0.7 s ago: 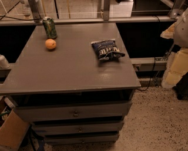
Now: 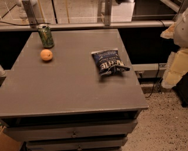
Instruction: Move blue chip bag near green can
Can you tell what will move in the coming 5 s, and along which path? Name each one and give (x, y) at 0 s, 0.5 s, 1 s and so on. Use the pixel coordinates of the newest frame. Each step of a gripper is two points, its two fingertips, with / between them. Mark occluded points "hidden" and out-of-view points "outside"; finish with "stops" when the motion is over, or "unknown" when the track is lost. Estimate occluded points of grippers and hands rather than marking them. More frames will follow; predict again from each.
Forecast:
blue chip bag: (110, 62) (110, 62) (110, 62) (110, 62) (110, 62) (110, 62) (110, 62) (109, 61) (106, 56) (106, 51) (97, 49)
robot gripper: (165, 86)/(161, 35) (145, 92)/(146, 49) (133, 93)/(138, 54) (125, 92)/(132, 56) (122, 91)/(130, 55) (120, 87)/(129, 52) (116, 82)/(125, 51) (113, 75)/(121, 53) (114, 63)/(116, 58) (111, 56)/(113, 52) (101, 53)/(103, 49)

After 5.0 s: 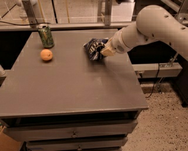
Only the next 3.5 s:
blue chip bag: (97, 49) (87, 47) (78, 44) (70, 43) (68, 44) stops
robot gripper: (101, 53)/(103, 49) (92, 50)/(93, 47) (82, 47)/(84, 44) (74, 46)/(76, 43) (72, 47)/(74, 44) (72, 49)/(74, 42) (71, 54)/(75, 37) (71, 60)/(77, 33)

